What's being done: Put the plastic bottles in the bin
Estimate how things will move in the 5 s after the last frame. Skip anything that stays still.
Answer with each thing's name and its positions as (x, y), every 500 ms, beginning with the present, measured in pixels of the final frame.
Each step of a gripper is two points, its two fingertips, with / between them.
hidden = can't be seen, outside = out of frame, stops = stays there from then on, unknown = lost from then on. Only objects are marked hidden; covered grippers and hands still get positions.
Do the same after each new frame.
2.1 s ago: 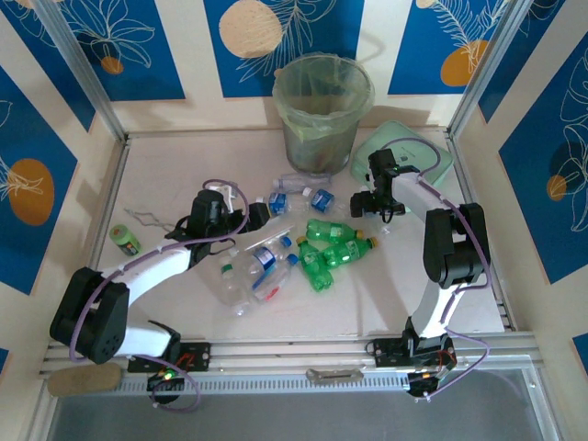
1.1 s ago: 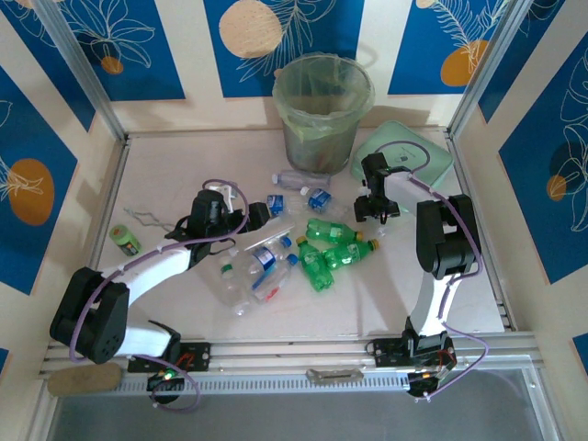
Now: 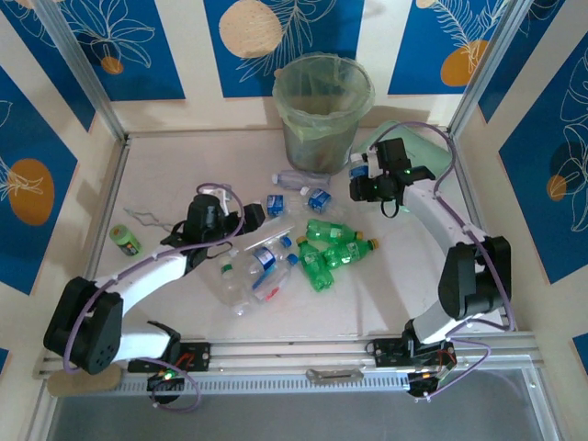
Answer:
blue-label water bottle with white cap: (360, 181) (358, 140) (347, 81) (332, 69) (320, 98) (312, 115) hidden hidden hidden hidden hidden
robot's left gripper: (236, 217)/(261, 211) (219, 222)/(244, 214) (209, 228)/(235, 220) (201, 231)/(229, 225) (201, 232)/(229, 226) (200, 232)/(228, 225) (198, 240)/(226, 232) (200, 265)/(230, 257) (214, 293)/(247, 291) (221, 295)/(253, 293) (209, 302)/(237, 301)
robot's right gripper: (358, 192)/(373, 191) (351, 151)/(365, 152) (338, 75)/(349, 78) (320, 63)/(332, 66) (309, 76)/(326, 79) (307, 71)/(329, 75) (302, 100)/(330, 101) (314, 163)/(341, 165) (323, 173)/(350, 179) (328, 169)/(354, 175) (328, 167)/(354, 174)

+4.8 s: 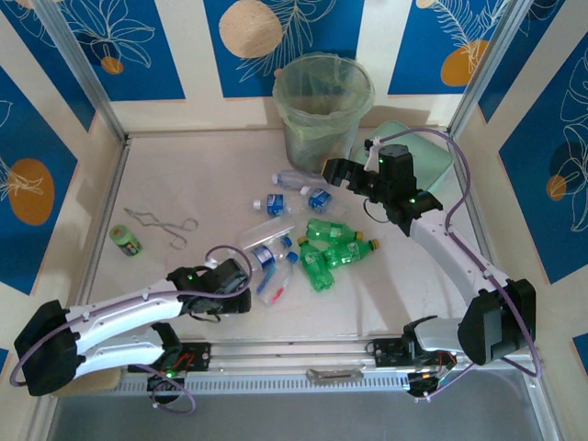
clear bottle with green neck band: (226, 286) (222, 286) (218, 274) (229, 231) (265, 187) (285, 179) (289, 180) (309, 175) (345, 149) (351, 100) (333, 82)
robot's left gripper: (213, 302)/(243, 301) (208, 303)/(234, 303) (211, 298)/(229, 298) (213, 249)/(230, 246) (266, 199)/(279, 200) (279, 200)/(291, 202) (278, 203)/(292, 206) (257, 204)/(279, 206) (210, 220)/(234, 208) (212, 230)/(236, 219) (215, 235)/(239, 225)
robot's right gripper: (328, 167)/(354, 174) (328, 167)/(354, 174) (328, 167)/(354, 175) (315, 171)/(340, 176) (284, 180)/(304, 182) (275, 184)/(291, 185) (275, 186)/(287, 187) (298, 180)/(312, 183) (339, 155)/(355, 160) (336, 86)/(353, 89) (317, 60)/(334, 64)

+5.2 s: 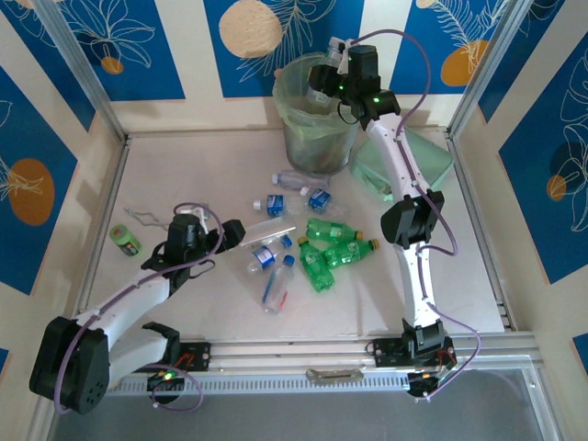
clear bottle with green neck band: (326, 74) (321, 88) (312, 105) (311, 113) stops
robot's left gripper: (215, 236)/(240, 226) (217, 239)/(241, 229) (217, 239)/(242, 229) (220, 233)/(243, 224) (226, 225)/(249, 214) (220, 216)/(246, 207) stops
robot's right gripper: (315, 74)/(332, 78) (313, 76)/(337, 82) (311, 77)/(337, 83) (307, 100)/(335, 101) (305, 188)/(332, 186) (293, 241)/(320, 238) (299, 261)/(325, 255) (301, 264)/(323, 255) stops

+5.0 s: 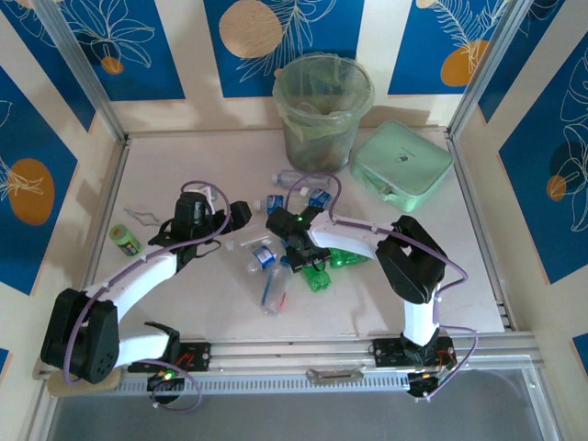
green bottle with yellow cap: (311, 265) (304, 246) (315, 177) (325, 108) (332, 75) (321, 86) (312, 117) (315, 122) stops
robot's left gripper: (221, 219)/(246, 209) (221, 220)/(246, 210) (221, 224)/(246, 214) (220, 227)/(245, 217) (218, 230)/(242, 221) (216, 232)/(241, 223) (216, 232)/(241, 224) (215, 231)/(240, 223) (236, 241)/(263, 243) (224, 240)/(255, 250) (230, 229)/(257, 241)
robot's right gripper: (303, 264)/(321, 257) (296, 244)/(313, 240) (306, 182)/(319, 185) (321, 103)/(333, 108) (331, 63)/(342, 70) (314, 68)/(331, 73) (311, 69)/(333, 74) (310, 80)/(332, 87) (309, 147)/(335, 151) (325, 206)/(350, 213) (325, 203)/(350, 211)

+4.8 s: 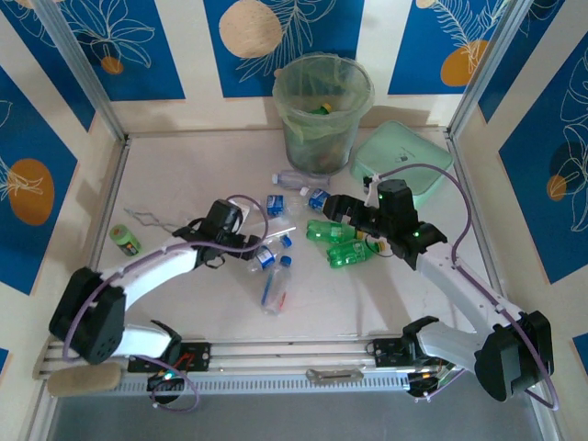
square clear bottle with white cap: (263, 233) (268, 231) (274, 231) (275, 229) (276, 225) (277, 215) (283, 201) (294, 193) (304, 193) (318, 195) (340, 154)
blue-label water bottle with white cap: (281, 205) (281, 203) (281, 202) (281, 202) (277, 203) (261, 209) (242, 221) (235, 234) (236, 241) (235, 239) (233, 234)
blue-label bottle with blue cap: (265, 256) (274, 255) (277, 259) stops
robot's left gripper: (223, 230)/(252, 242) (240, 225)/(265, 238) (247, 232)/(270, 243) (249, 230)/(272, 241) (255, 231)/(272, 241) (257, 233)/(270, 241) (261, 221)/(274, 228) (273, 216)/(286, 220) (292, 220)/(303, 224) (289, 220)/(308, 227) (241, 212)/(268, 210)
robot's right gripper: (326, 205)/(351, 212) (323, 203)/(347, 212) (320, 201)/(344, 210) (318, 203)/(342, 212) (319, 203)/(343, 212) (319, 203)/(343, 211) (318, 201)/(342, 210) (306, 194)/(326, 204) (294, 192)/(310, 201) (299, 194)/(311, 199) (336, 156)/(348, 162)

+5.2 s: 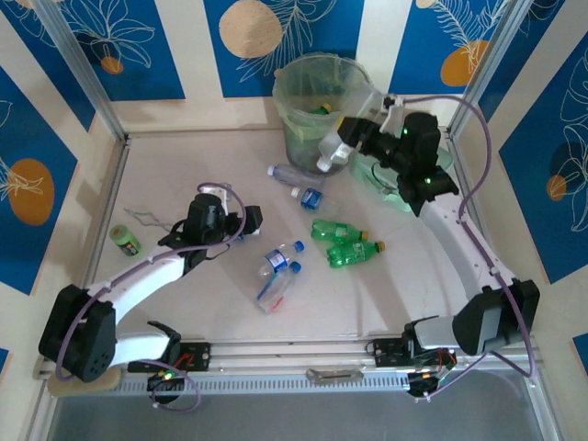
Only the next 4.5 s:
square clear bottle with white cap: (349, 127) (330, 97) (314, 78) (306, 103) (305, 111) stops
robot's left gripper: (228, 214)/(256, 211) (215, 229)/(244, 225) (213, 232)/(241, 228) (210, 233)/(239, 229) (208, 235)/(237, 229) (206, 245)/(234, 233) (212, 238)/(234, 217) (217, 249)/(231, 221) (218, 249)/(227, 231) (222, 223)/(230, 207)
robot's right gripper: (341, 121)/(354, 125) (323, 67)/(338, 70) (302, 71)/(318, 72) (297, 81)/(319, 82) (301, 75)/(325, 75) (303, 127)/(330, 123) (315, 175)/(342, 174) (322, 175)/(350, 175) (328, 178)/(356, 177) (300, 191)/(323, 192)

